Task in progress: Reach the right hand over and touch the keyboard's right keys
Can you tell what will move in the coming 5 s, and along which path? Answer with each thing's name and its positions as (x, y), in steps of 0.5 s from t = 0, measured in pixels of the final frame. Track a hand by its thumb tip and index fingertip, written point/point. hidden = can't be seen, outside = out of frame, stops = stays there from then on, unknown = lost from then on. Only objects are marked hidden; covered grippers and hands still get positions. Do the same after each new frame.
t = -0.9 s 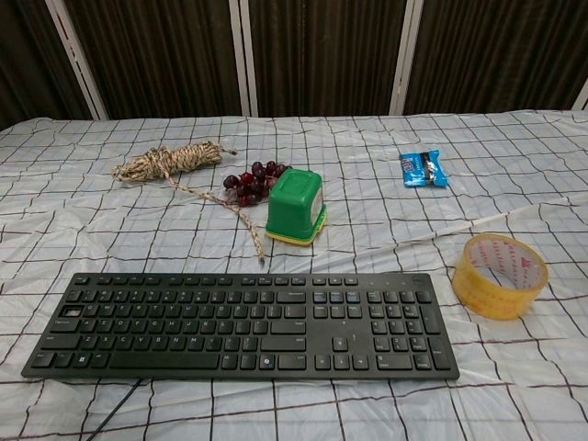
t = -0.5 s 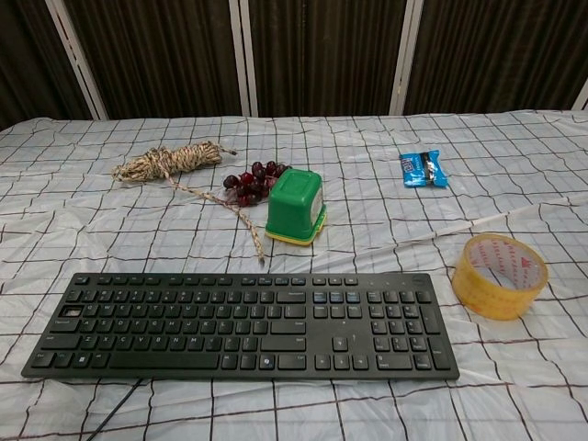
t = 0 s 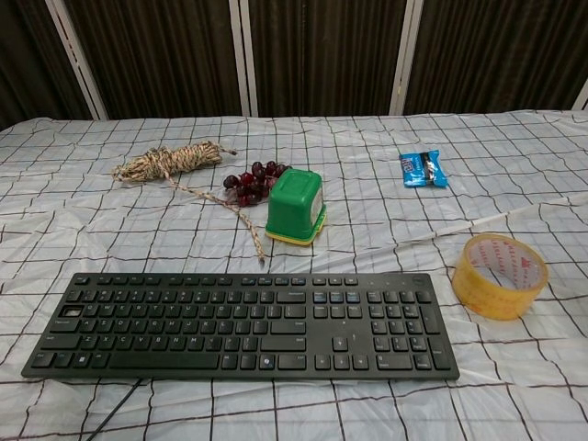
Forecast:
five-fingered robot hand: outside outside (586, 287)/(565, 190) (579, 355)/(511, 262) (536, 379)/(460, 288) (492, 378)/(428, 295) (461, 379)/(406, 304) (450, 382)/(397, 311) (443, 376)/(392, 305) (460, 339)/(408, 266) (520, 292)/(460, 203)

